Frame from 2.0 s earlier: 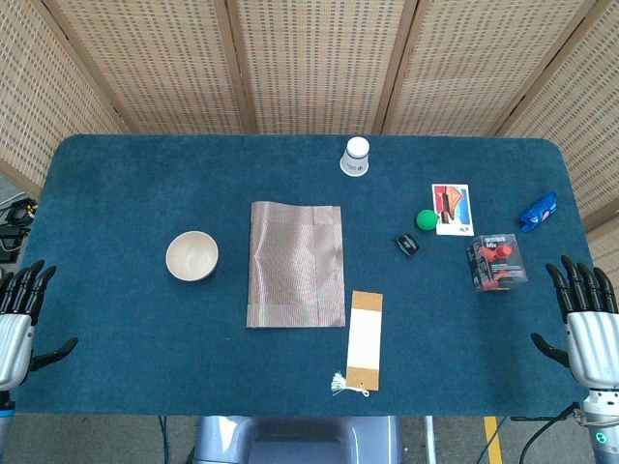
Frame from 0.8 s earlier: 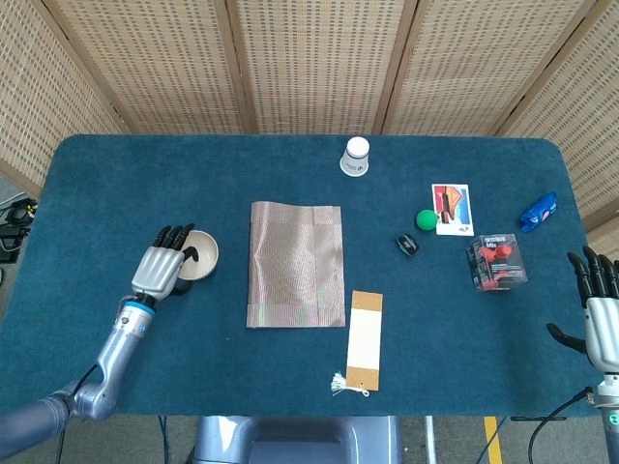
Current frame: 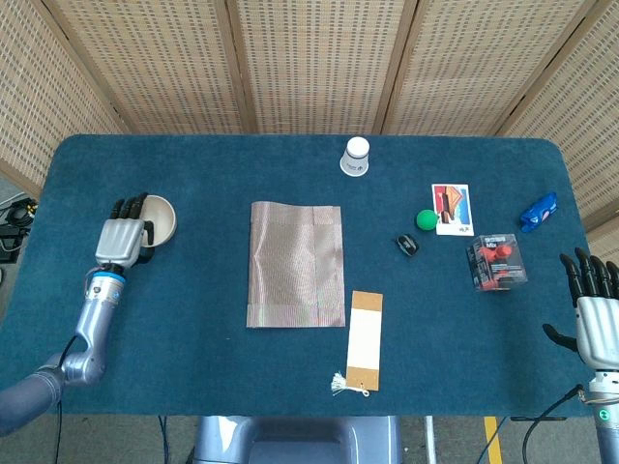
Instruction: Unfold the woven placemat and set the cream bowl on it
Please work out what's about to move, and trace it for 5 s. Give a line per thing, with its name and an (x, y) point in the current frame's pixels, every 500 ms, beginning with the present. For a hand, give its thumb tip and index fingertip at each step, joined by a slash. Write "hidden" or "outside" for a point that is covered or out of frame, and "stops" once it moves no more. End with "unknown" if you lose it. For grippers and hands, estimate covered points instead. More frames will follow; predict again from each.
cream bowl: (151, 220) (114, 225) stops
left robot hand: (153, 250)/(150, 242) (119, 252)/(117, 241) (140, 251)/(136, 188) (246, 290)/(264, 268) (316, 321)/(323, 314) (337, 327)/(344, 324) (341, 328)/(348, 327) (341, 325)/(347, 325) (342, 322)/(348, 320) (345, 318)/(351, 316) (346, 314)/(352, 312)
right robot hand: (544, 326)/(561, 255) (540, 326)/(556, 255) (541, 325)/(559, 254) (549, 323)/(571, 253) (558, 321)/(584, 251) (564, 320)/(592, 249) (567, 319)/(596, 249) stops

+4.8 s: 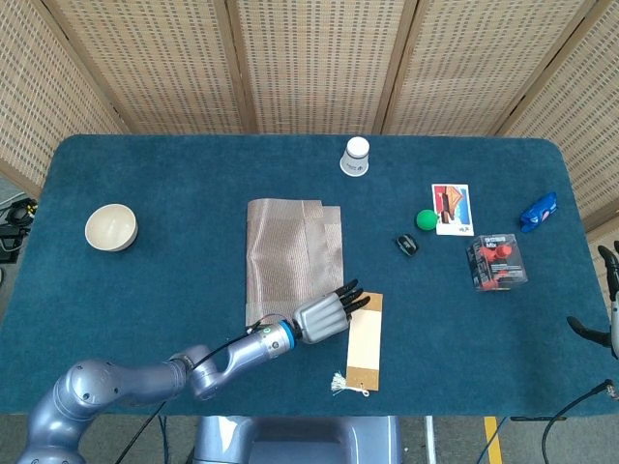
woven placemat: (294, 263) (294, 261) (292, 260) (290, 260) (290, 259) (289, 260) (270, 260) (243, 262) stops
left robot hand: (345, 317)/(351, 315) (346, 310)/(353, 307) (344, 304)/(350, 300) (342, 299)/(348, 293) (339, 293)/(344, 287) (294, 276)/(299, 268) (205, 281)/(211, 259) (145, 313)/(148, 261) (126, 301)/(116, 230) (113, 297)/(95, 224) (110, 296)/(92, 223)
right robot hand: (568, 318)/(600, 247) (568, 318)/(600, 247) (567, 317)/(598, 247) (567, 317)/(597, 246) (565, 317)/(596, 246) (559, 319)/(588, 248) (551, 322)/(577, 251) (546, 325)/(568, 253) (523, 322)/(529, 254) (439, 327)/(414, 277) (381, 327)/(347, 288)

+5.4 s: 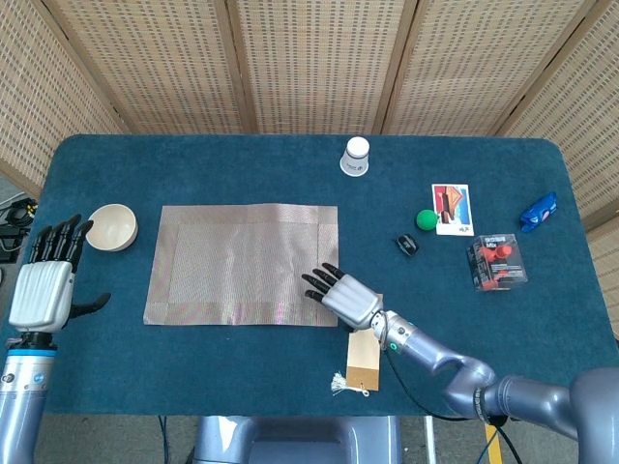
woven placemat: (243, 265) (243, 265) (243, 265) (243, 265) (243, 265) (243, 265) (244, 265) (251, 269) (276, 278) (304, 289) (311, 294)
left robot hand: (109, 295)/(92, 222) (108, 293)/(90, 220) (110, 293)/(92, 220) (111, 295)/(94, 221) (111, 295)/(94, 221) (112, 294)/(96, 221) (113, 295)/(97, 221) (115, 296)/(99, 223) (117, 298)/(103, 226) (120, 302)/(107, 229) (123, 305)/(111, 232)
right robot hand: (342, 325)/(306, 293) (334, 326)/(294, 296) (331, 324)/(294, 294) (330, 322)/(296, 292) (326, 314)/(291, 285) (321, 306)/(289, 279) (318, 304)/(305, 293) (324, 307)/(317, 301) (350, 316)/(344, 309) (380, 326)/(374, 318) (383, 333)/(375, 325)

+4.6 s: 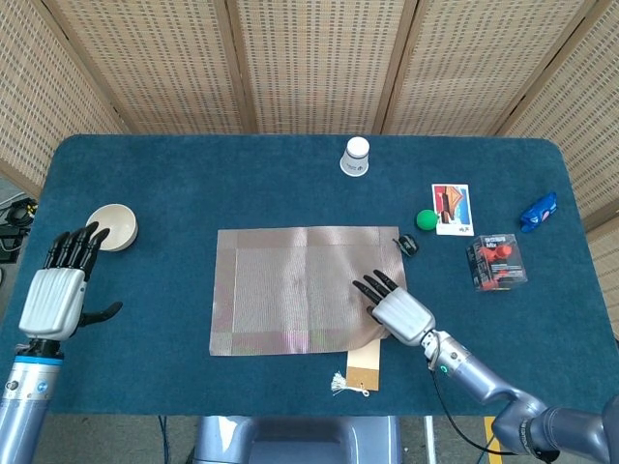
cream bowl: (111, 227) (111, 227) (111, 227) (111, 227) (111, 227) (111, 227) (111, 227) (111, 227) (110, 231) (116, 224) (194, 247)
woven placemat: (309, 291) (312, 295) (317, 300) (322, 303) stops
left robot hand: (122, 304)/(108, 230) (124, 305)/(111, 232) (125, 307)/(114, 234) (125, 308)/(115, 235) (122, 308)/(112, 235) (113, 302)/(101, 230) (101, 282)/(95, 224) (106, 273)/(103, 229) (112, 262)/(108, 247) (119, 253)/(113, 245) (187, 273)/(190, 261)
right robot hand: (384, 330)/(377, 322) (383, 334)/(375, 326) (385, 337)/(376, 328) (390, 336)/(371, 319) (422, 337)/(389, 298) (484, 333)/(457, 273) (486, 324)/(482, 259) (485, 322)/(484, 257) (485, 321)/(487, 256) (486, 320)/(487, 255) (488, 320)/(493, 254)

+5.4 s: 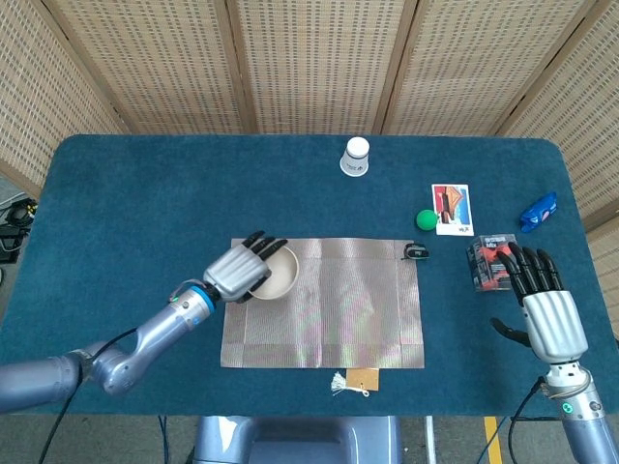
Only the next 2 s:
cream bowl: (272, 273) (316, 300) stops
left robot hand: (253, 294)/(265, 277) (301, 317)/(317, 300) (306, 302)/(335, 271) (253, 268)/(282, 224) (155, 260)/(159, 198)
right robot hand: (491, 320)/(498, 253) (499, 316)/(510, 247) (501, 315)/(513, 247) (499, 318)/(509, 250) (506, 317)/(516, 249)

